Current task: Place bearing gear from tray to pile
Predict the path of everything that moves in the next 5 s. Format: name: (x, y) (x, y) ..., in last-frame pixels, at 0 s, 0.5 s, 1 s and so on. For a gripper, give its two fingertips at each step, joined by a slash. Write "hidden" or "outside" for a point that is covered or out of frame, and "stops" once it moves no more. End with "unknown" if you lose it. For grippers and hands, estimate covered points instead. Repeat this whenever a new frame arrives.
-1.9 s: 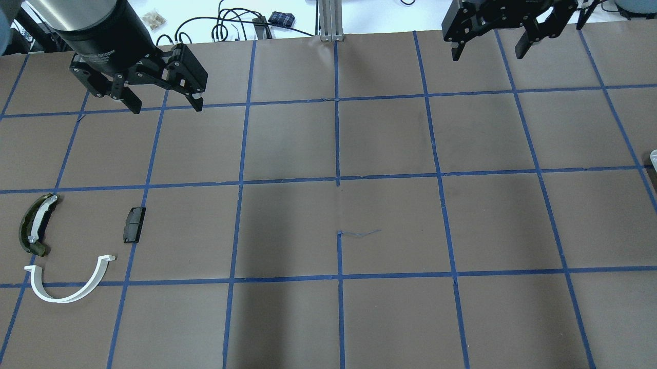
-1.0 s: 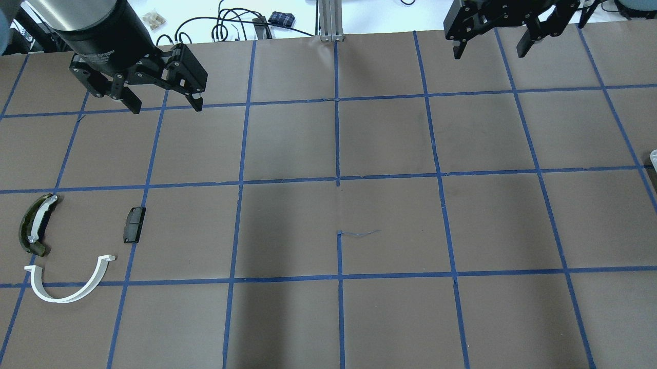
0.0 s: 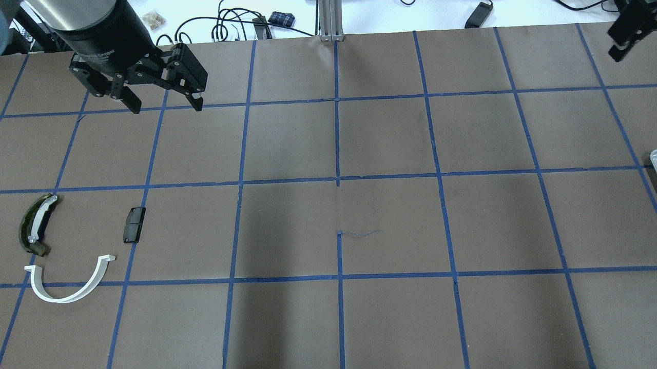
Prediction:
robot's right gripper: (619, 55)/outside outside outside outside outside outside outside outside outside outside (651, 121)/outside

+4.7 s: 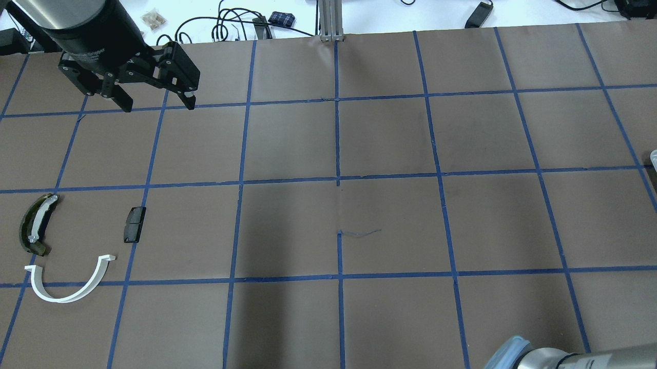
small black bearing gear: hidden hidden hidden (336, 165) (326, 183) (317, 200) stops
robot's left gripper: (134, 108)/(192, 105) (131, 107)/(189, 104) (130, 107)/(188, 104) (122, 107)/(180, 103) (112, 106)/(170, 102) (101, 107)/(160, 101) (116, 113)/(172, 108) (203, 133)/(251, 134) (257, 158)/(301, 158) (285, 173)/(326, 172) (298, 190)/(335, 189)
robot's right gripper: outside (592, 113)/(605, 110) (424, 124)/(437, 125) (333, 164)/(343, 164) (317, 194)/(327, 193) (337, 166)/(371, 159) (453, 137)/(500, 130) (598, 144)/(637, 125) outside outside outside

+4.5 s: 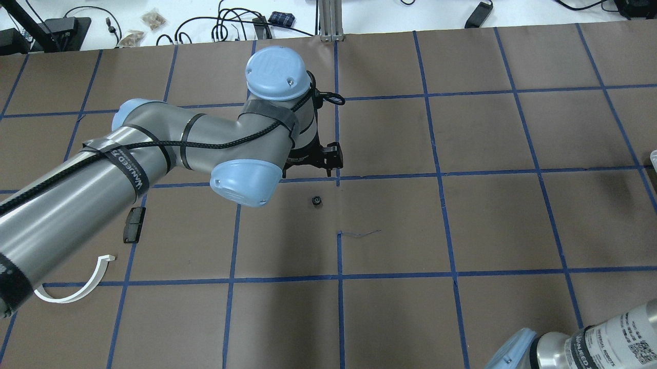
small black bearing gear: (317, 200) (317, 200) (317, 200) (317, 200) (317, 200) (316, 200) (303, 194) hidden hidden hidden (103, 213)
robot's left gripper: (287, 174)/(328, 173) (298, 192)/(335, 190) (302, 197)/(334, 196) (306, 198)/(331, 197) (311, 201)/(326, 200) (314, 201)/(323, 201) (285, 189)/(295, 189) (192, 173)/(201, 175) (107, 186)/(116, 189) (92, 198)/(100, 200) (90, 204)/(104, 207)
robot's right gripper: outside outside outside outside outside outside (655, 148)/(656, 138) (514, 131)/(522, 124) (357, 148)/(367, 142) (327, 170)/(337, 165) (326, 169)/(345, 158)

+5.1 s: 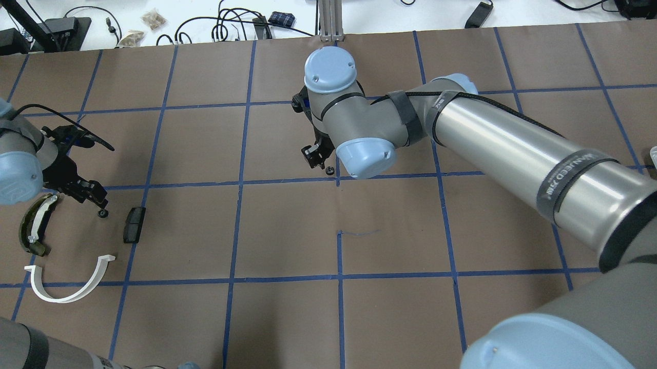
small black bearing gear: (330, 170) (330, 170) (330, 170) (330, 170) (330, 170) (330, 170) (330, 170) (314, 165) (291, 156) (272, 150) hidden
robot's left gripper: (86, 199)/(105, 204) (119, 140)/(146, 150) (215, 135)/(249, 141) (293, 159)/(329, 157) (315, 171)/(350, 168) (323, 175)/(342, 173) (326, 173)/(340, 172) (321, 173)/(336, 172) (322, 167)/(331, 166) (249, 150)/(258, 151) (144, 160)/(152, 163)
robot's right gripper: (327, 163)/(350, 150) (387, 103)/(428, 87) (469, 83)/(522, 72) (472, 88)/(525, 79) (464, 80)/(519, 85) (461, 75)/(517, 77) (456, 76)/(511, 78) (450, 83)/(504, 80) stops

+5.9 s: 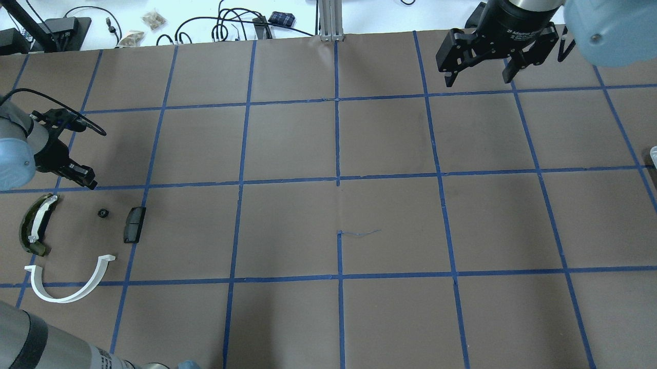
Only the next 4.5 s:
robot's left gripper: (86, 184)/(94, 187) (84, 204)/(92, 206) (88, 216)/(96, 218) (74, 210)/(100, 216) (71, 191)/(99, 196) (106, 135)/(140, 144) (144, 115)/(185, 124) (162, 120)/(211, 124) (180, 127)/(230, 132) (162, 129)/(213, 131)

